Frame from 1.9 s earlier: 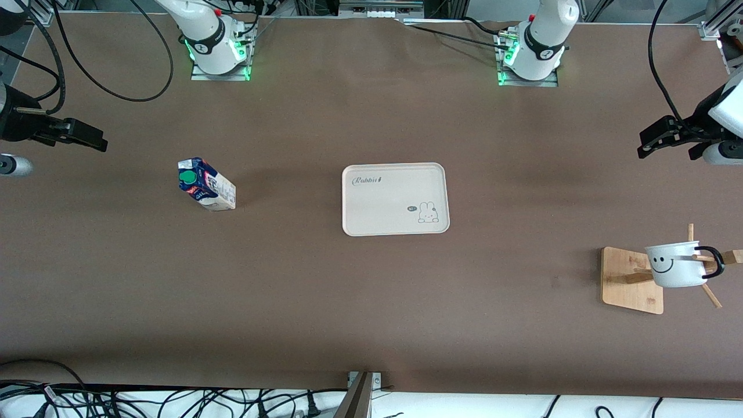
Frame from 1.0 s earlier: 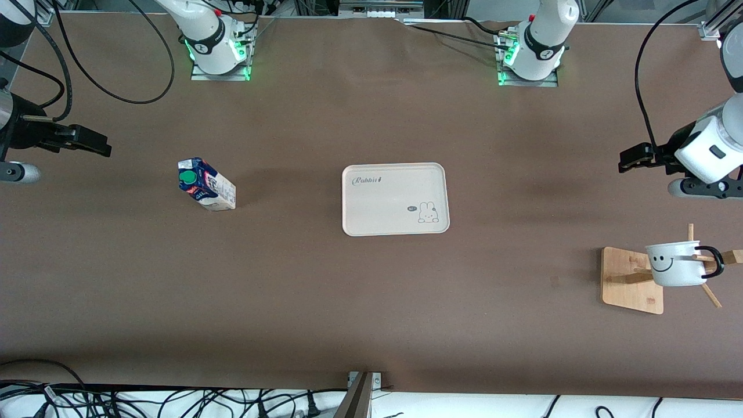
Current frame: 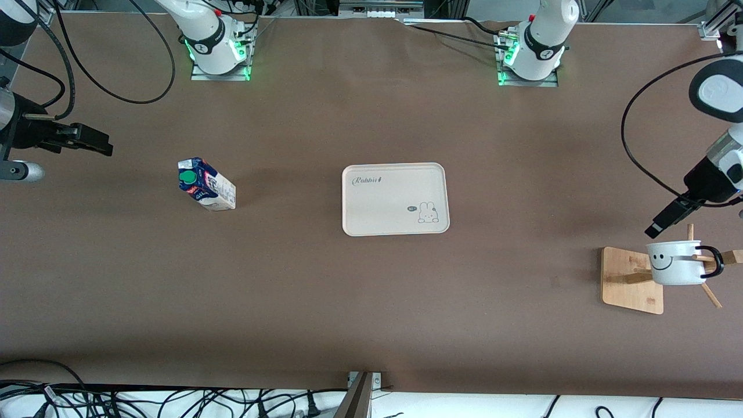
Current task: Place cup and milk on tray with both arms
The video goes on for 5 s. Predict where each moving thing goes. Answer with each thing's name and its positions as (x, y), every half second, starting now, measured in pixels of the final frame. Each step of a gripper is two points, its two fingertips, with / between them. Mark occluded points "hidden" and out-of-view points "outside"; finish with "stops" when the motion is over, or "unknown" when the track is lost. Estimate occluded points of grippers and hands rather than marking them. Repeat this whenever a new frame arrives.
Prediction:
white smiley mug: (679, 262) (680, 262) (680, 269) (680, 269) (649, 258) (619, 247) (558, 219) (486, 188) (459, 187) (436, 179) (430, 172)
robot's left gripper: (650, 235)/(670, 222) (649, 257)/(660, 245) (649, 253)/(650, 252) (649, 253)/(650, 252) (641, 248)/(642, 247) (617, 239)/(618, 238) (529, 191)/(531, 190) (459, 157)/(461, 156) (444, 157)/(446, 157) (425, 161)/(427, 161) (414, 159)/(417, 158)
robot's right gripper: (64, 149)/(110, 152) (113, 161)/(157, 158) (137, 174)/(179, 171) (144, 184)/(184, 181) (153, 185)/(191, 182) (165, 186)/(202, 183) (167, 180)/(203, 175) (165, 178)/(200, 172) (164, 177)/(198, 171) (168, 173)/(202, 168) (170, 173)/(202, 167)

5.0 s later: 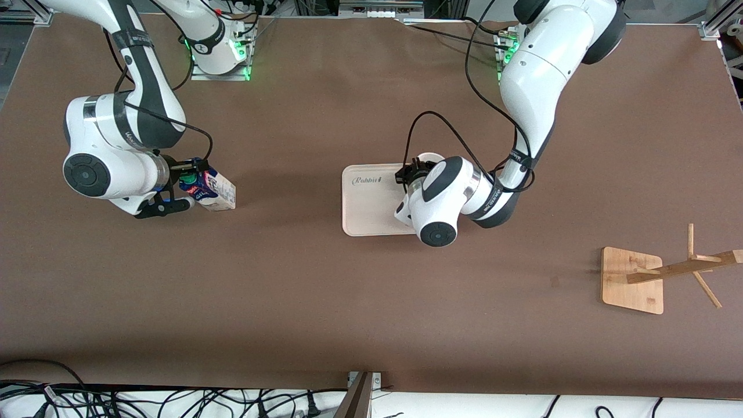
blue and white milk carton: (208, 186) (209, 186) (212, 185) (204, 177) (212, 167) (242, 161) (281, 156) (317, 161) (339, 174) (353, 193) (366, 186)
robot's left gripper: (415, 159)/(417, 159) (406, 163)/(428, 159) (418, 179)/(452, 175) (481, 203)/(520, 210) (545, 199)/(590, 207) (621, 155)/(668, 152) (644, 145)/(693, 141) (638, 144)/(686, 141) (632, 144)/(681, 141) stops
robot's right gripper: (170, 173)/(202, 167) (183, 172)/(202, 169) (191, 172)/(206, 168) (184, 164)/(199, 161) (181, 154)/(197, 150) (226, 135)/(242, 133) (261, 126)/(277, 126) (303, 136)/(318, 137) (335, 155)/(349, 154) (339, 173)/(352, 170) (350, 166)/(364, 162)

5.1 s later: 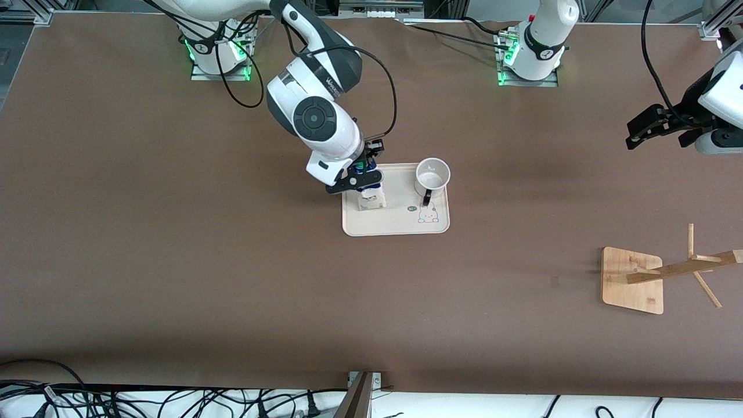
robot's right gripper: (354, 162)/(368, 158) (358, 162)/(371, 159) (351, 166)/(374, 160) (347, 165)/(379, 157) (339, 147)/(374, 140) (282, 131)/(325, 126) (207, 158)/(249, 162) (147, 181)/(190, 187) (96, 196)/(139, 200) (81, 188)/(124, 192) (89, 186)/(134, 188)

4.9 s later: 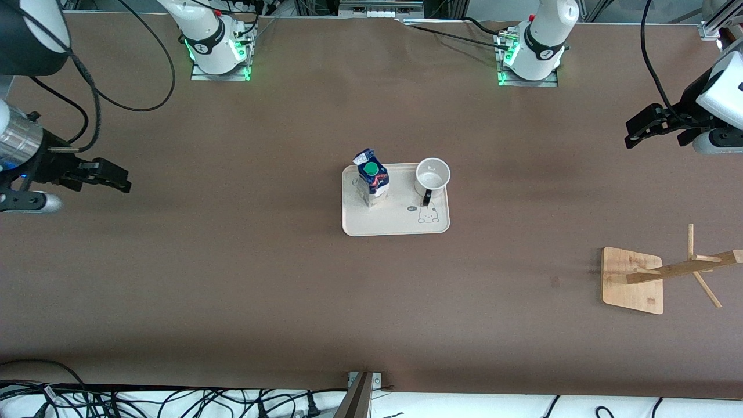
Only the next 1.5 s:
robot's right gripper: (83, 187)/(127, 189) (81, 180)/(125, 186) (64, 168)/(110, 177) (54, 158)/(100, 168)

